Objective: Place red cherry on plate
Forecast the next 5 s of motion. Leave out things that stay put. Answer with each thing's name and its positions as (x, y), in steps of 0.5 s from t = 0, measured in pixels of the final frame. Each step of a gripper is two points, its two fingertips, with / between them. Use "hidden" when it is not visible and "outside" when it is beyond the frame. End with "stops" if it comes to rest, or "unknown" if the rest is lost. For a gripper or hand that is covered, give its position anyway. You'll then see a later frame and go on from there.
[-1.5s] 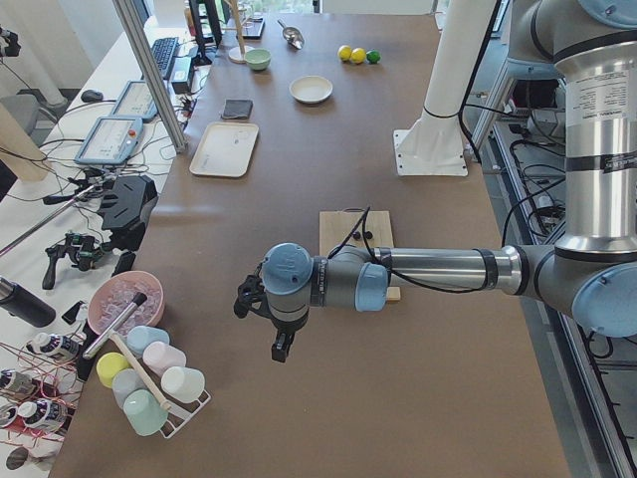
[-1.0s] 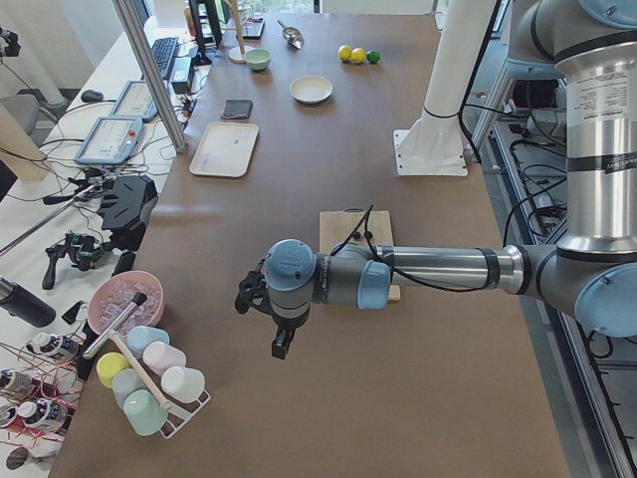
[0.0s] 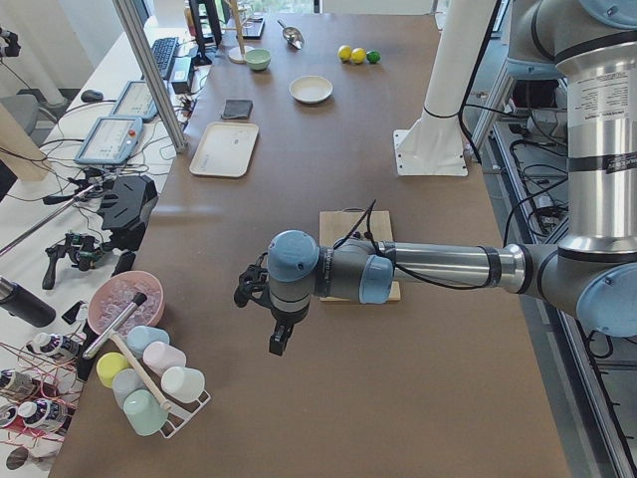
cream round plate: (311, 90) (311, 90) (311, 90) (311, 90) (311, 90) (311, 90) (311, 90) (311, 90) (311, 90) (310, 93) (310, 106)
robot's left gripper: (281, 347)/(295, 312) (278, 345)/(293, 311) (279, 338)/(294, 304) (284, 333)/(299, 299) (285, 333)/(300, 299) (282, 327)/(296, 293) (284, 326)/(297, 292) (287, 327)/(299, 292) (288, 327)/(300, 293) (289, 328)/(301, 294) (294, 311)/(300, 278)
robot's right gripper: (318, 7)/(317, 0) (318, 8)/(317, 0) (318, 8)/(317, 1) (320, 9)/(318, 2) (322, 10)/(319, 4) (326, 17)/(323, 13) (320, 39)/(318, 34) (312, 69)/(310, 64) (313, 82)/(312, 77) (312, 84)/(312, 82) (309, 86)/(309, 86)

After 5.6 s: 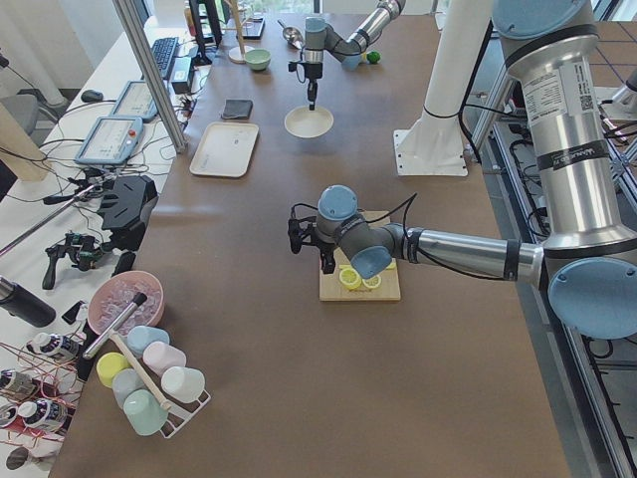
cream round plate: (309, 122) (314, 132) (320, 143) (322, 148) stops
dark red cherry pair: hidden hidden (362, 235) (362, 235) (362, 235) hidden hidden hidden (326, 141) hidden hidden
robot's left gripper: (323, 269)/(320, 241) (349, 247)/(343, 222) (358, 243)/(353, 221) (361, 243)/(357, 224) (359, 240)/(358, 233) (357, 228)/(356, 222) (346, 183)/(345, 179) (328, 144)/(327, 140) (323, 146)/(322, 142) (319, 155)/(314, 137) (293, 190)/(294, 169)
robot's right gripper: (313, 111)/(313, 111) (324, 130)/(324, 130) (327, 136)/(328, 135) (322, 130)/(324, 127) (319, 122)/(323, 118) (316, 109)/(321, 106) (311, 87)/(314, 84) (312, 69)/(313, 65) (318, 55)/(318, 50) (318, 48)/(318, 43) (316, 37)/(315, 33)

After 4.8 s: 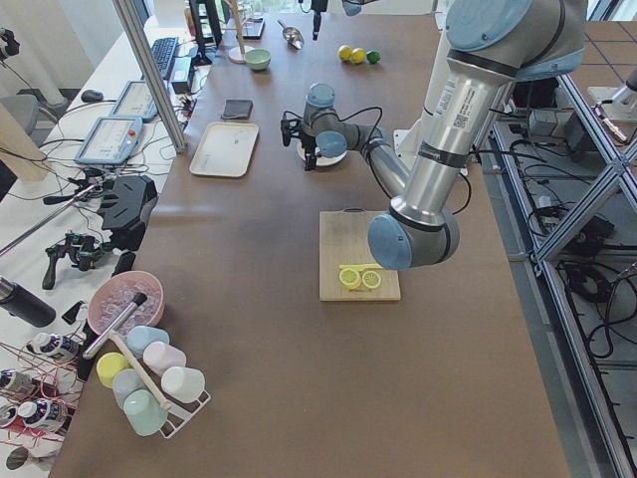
robot's left gripper: (307, 171)/(304, 151) (272, 230)/(281, 207) (255, 299)/(273, 270) (261, 317)/(277, 285) (263, 317)/(278, 284) (266, 320)/(280, 286) (264, 318)/(278, 285) (266, 319)/(280, 286) (267, 322)/(280, 288) (269, 325)/(282, 291) (273, 328)/(286, 294)
robot's right gripper: (317, 42)/(316, 38) (315, 31)/(314, 25) (315, 24)/(313, 17) stops

